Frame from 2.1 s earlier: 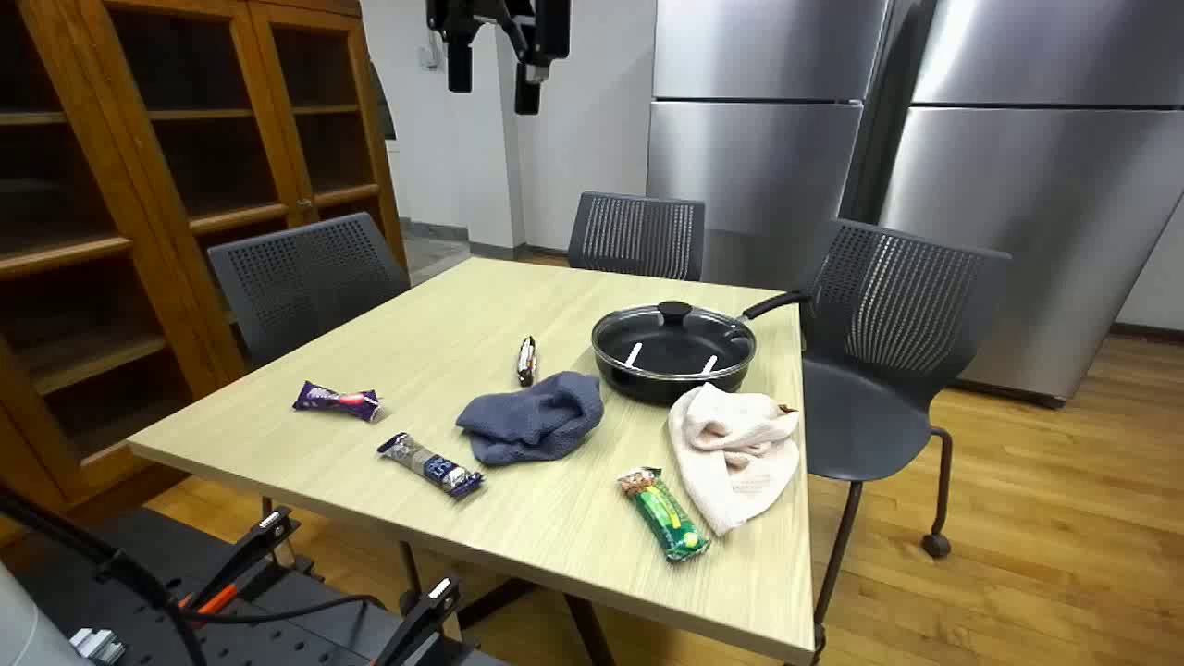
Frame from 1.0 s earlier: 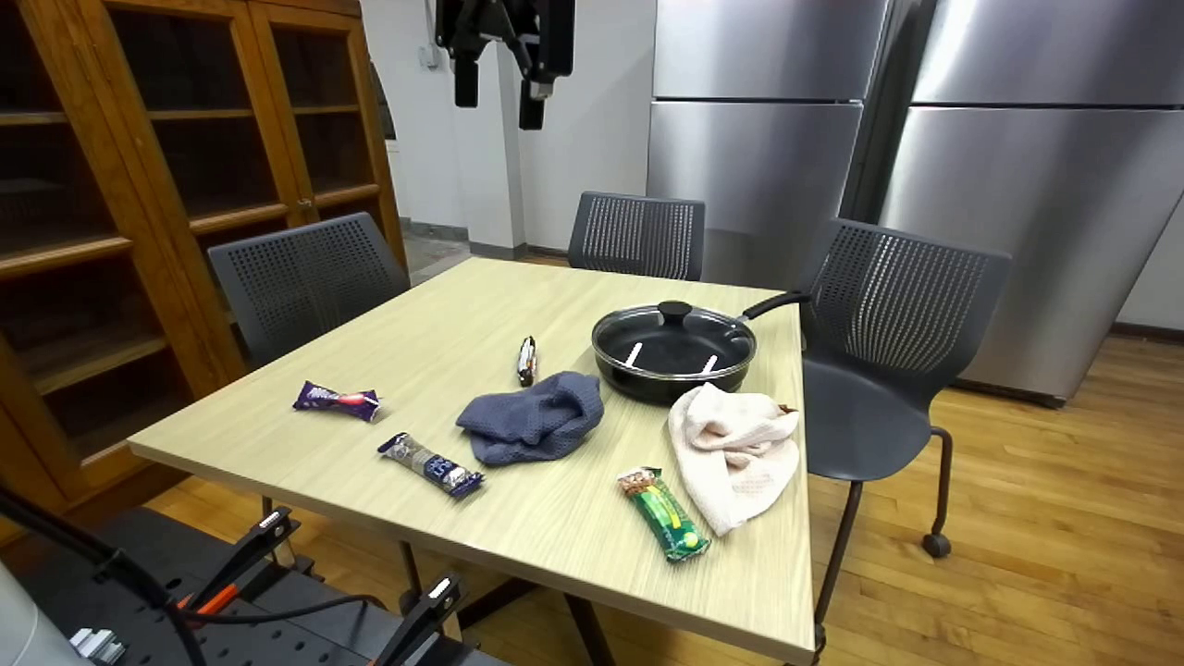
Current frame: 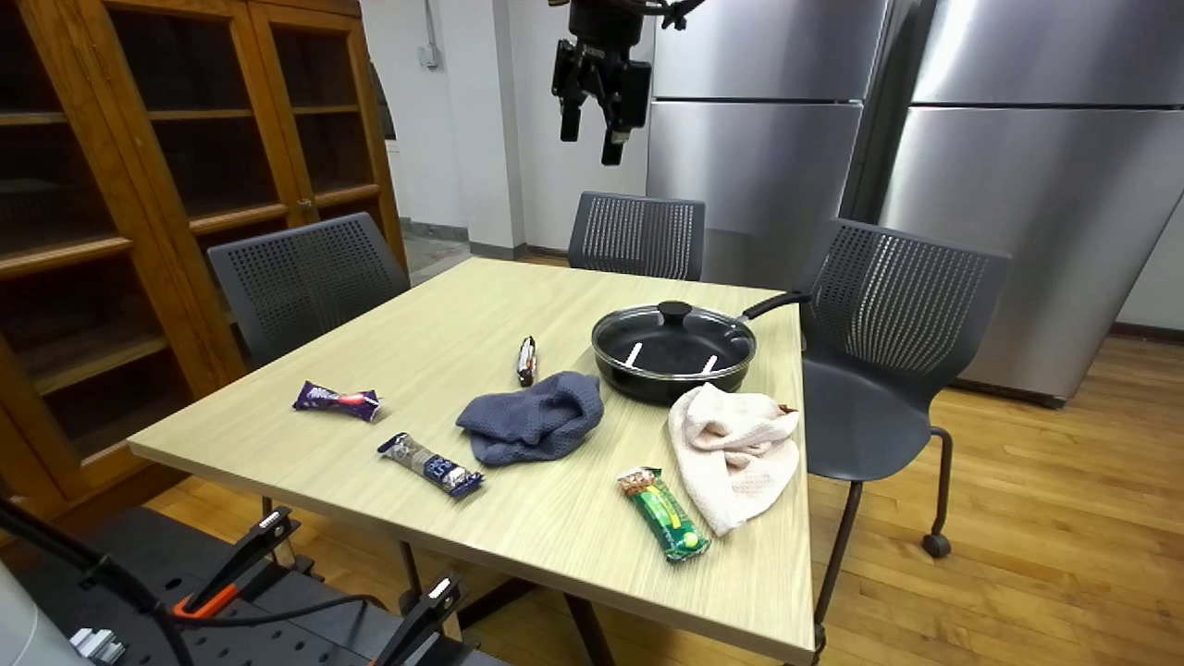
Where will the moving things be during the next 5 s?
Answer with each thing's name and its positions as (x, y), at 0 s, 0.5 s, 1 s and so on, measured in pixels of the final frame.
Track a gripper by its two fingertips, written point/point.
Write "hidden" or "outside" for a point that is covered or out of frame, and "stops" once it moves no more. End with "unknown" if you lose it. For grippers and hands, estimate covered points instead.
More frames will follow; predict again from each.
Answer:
gripper: (614, 165)/(573, 144) (647, 193)/(617, 176) (676, 231)/(651, 216) (691, 275)/(671, 258) (689, 295)/(672, 278) (689, 291)/(672, 274) (691, 296)/(674, 278) (684, 316)/(667, 298) (682, 325)/(667, 307) stops

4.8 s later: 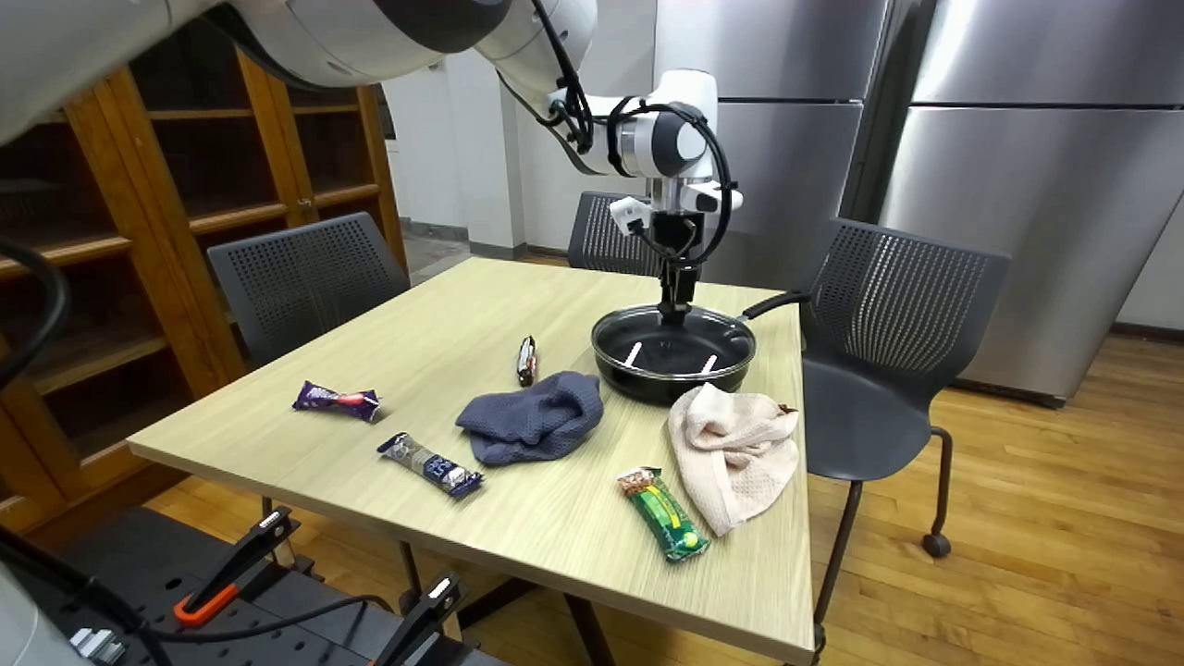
glass lid with black knob: (673, 339) (670, 320) (633, 304) (586, 297) (525, 305) (480, 317) (447, 327) (436, 339) (435, 350) stops
gripper: (679, 325)/(669, 313) (675, 306)/(665, 294) (649, 280)/(638, 270) (593, 277)/(579, 270) (532, 288)/(517, 281) (487, 298)/(470, 291) (455, 307)/(436, 302) (447, 318)/(427, 314) (446, 331)/(426, 327) (447, 329)/(423, 324) (458, 308)/(426, 303)

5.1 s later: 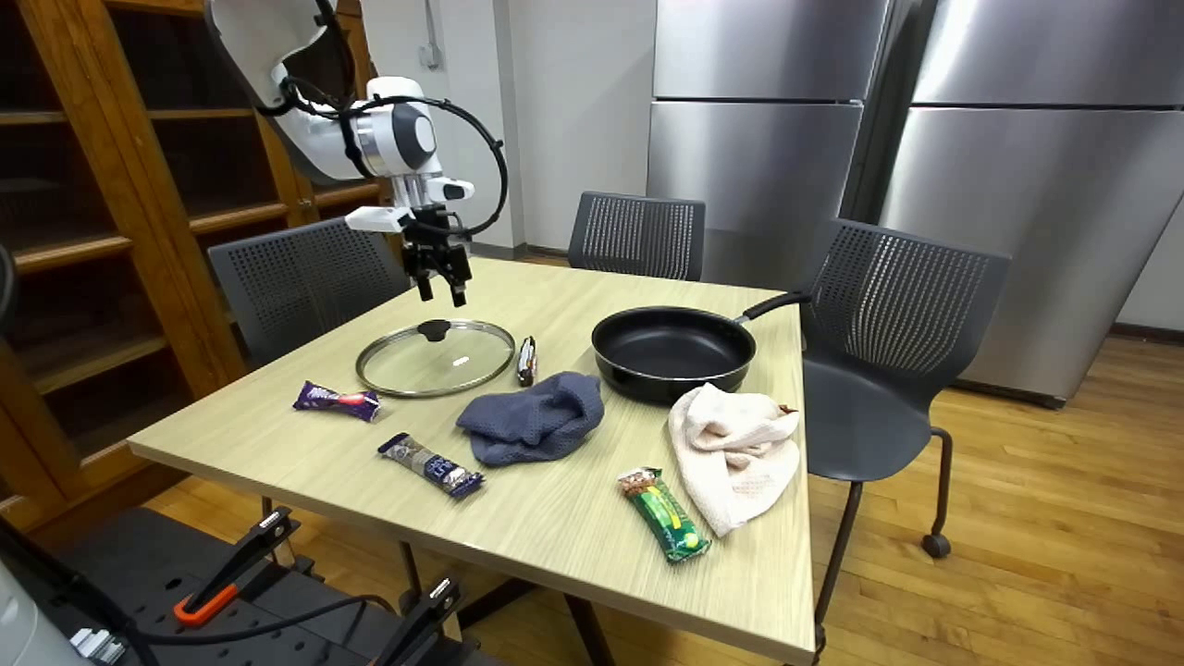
brown wrapped candy bar: (527, 361) (527, 361) (527, 361) (527, 361) (527, 361) (527, 361) (527, 361) (527, 361) (533, 354) (546, 338) (559, 322)
gripper: (461, 306)/(429, 301) (514, 291)/(471, 298) (546, 289)/(500, 301) (547, 295)/(501, 307) (556, 323)/(510, 334) (556, 347)/(510, 358) (562, 357)/(516, 367) (563, 359)/(518, 369) (556, 365)/(524, 372) (545, 368)/(538, 370) (561, 345)/(555, 345)

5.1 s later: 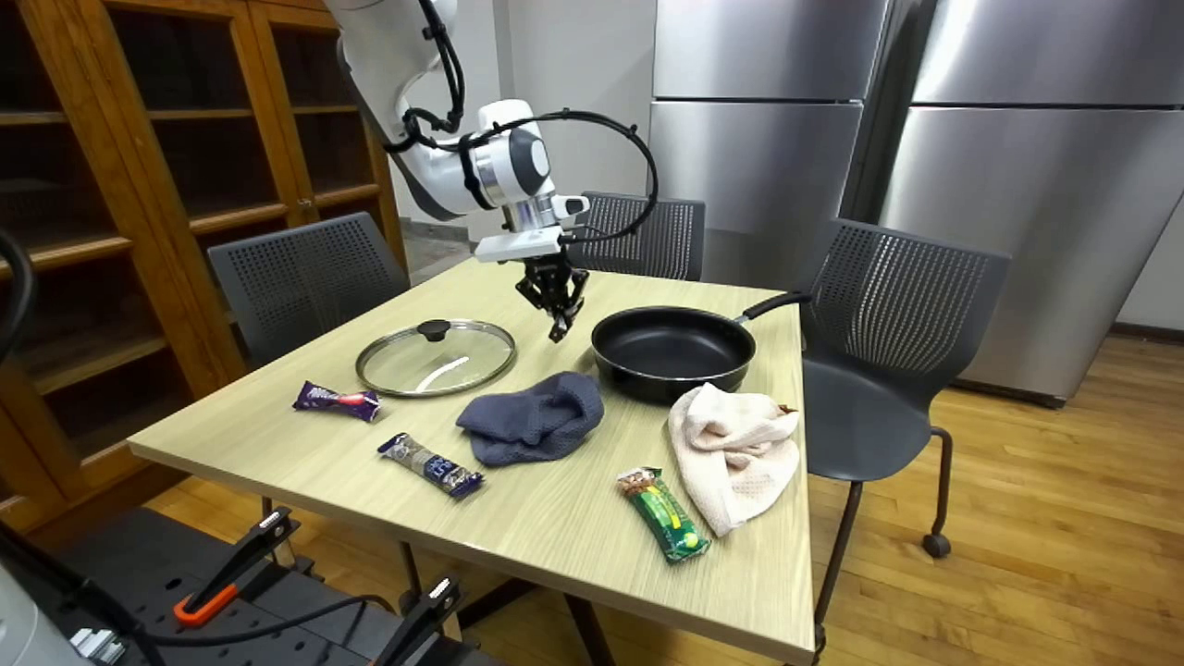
brown wrapped candy bar: (562, 318) (595, 287) (635, 299) (653, 322) (650, 331) (648, 339) stops
gripper: (569, 328)/(563, 329) (601, 296)/(595, 296) (643, 311)/(637, 310) (656, 338)/(651, 335) (665, 339)/(647, 330) (672, 312)/(633, 298) (667, 309)/(625, 298) (663, 319)/(618, 310) (659, 330)/(606, 324) (666, 368)/(602, 368) (683, 400)/(613, 407)

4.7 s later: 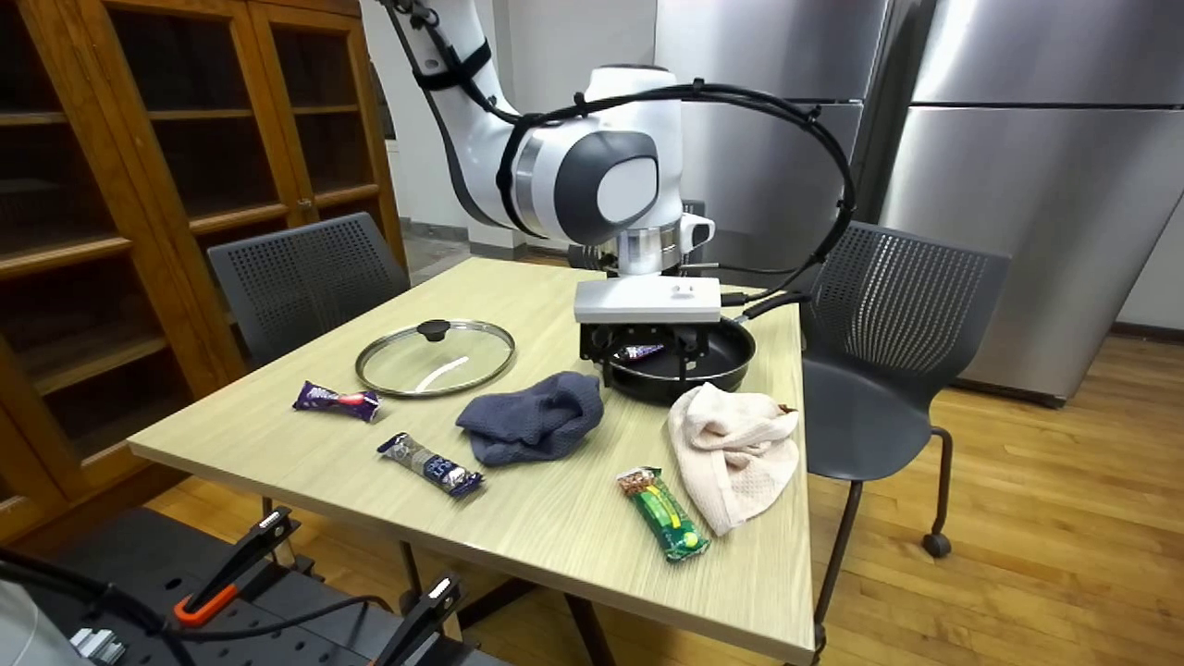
green wrapped granola bar: (662, 514) (662, 514) (662, 514) (662, 514) (662, 514) (662, 514) (662, 510) (655, 467) (637, 392) (647, 319) (652, 305)
gripper: (678, 383)/(610, 386) (680, 417)/(609, 425) (680, 450)/(608, 459) (675, 485)/(604, 496) (692, 500)/(620, 516) (684, 507)/(626, 520) (670, 510)/(646, 515) (663, 473)/(645, 474) (652, 399)/(635, 399) (667, 327)/(652, 326) (679, 296)/(666, 293)

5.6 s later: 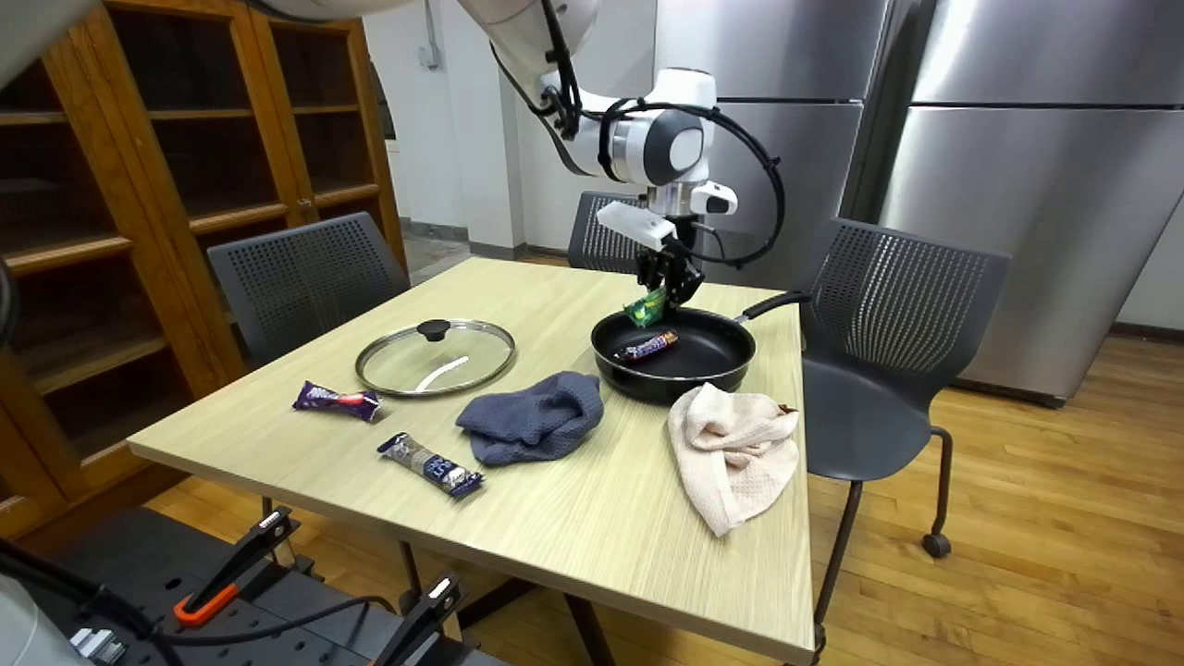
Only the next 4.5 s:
green wrapped granola bar: (655, 305) (669, 347) (676, 359) stops
gripper: (670, 321)/(661, 316) (676, 339)/(664, 331) (701, 316)/(665, 299) (708, 298)/(657, 292) (677, 304)/(623, 308) (663, 308)/(608, 315) (626, 302)/(573, 313) (535, 332)/(481, 351) (491, 376)/(432, 399) (464, 416)/(404, 442)

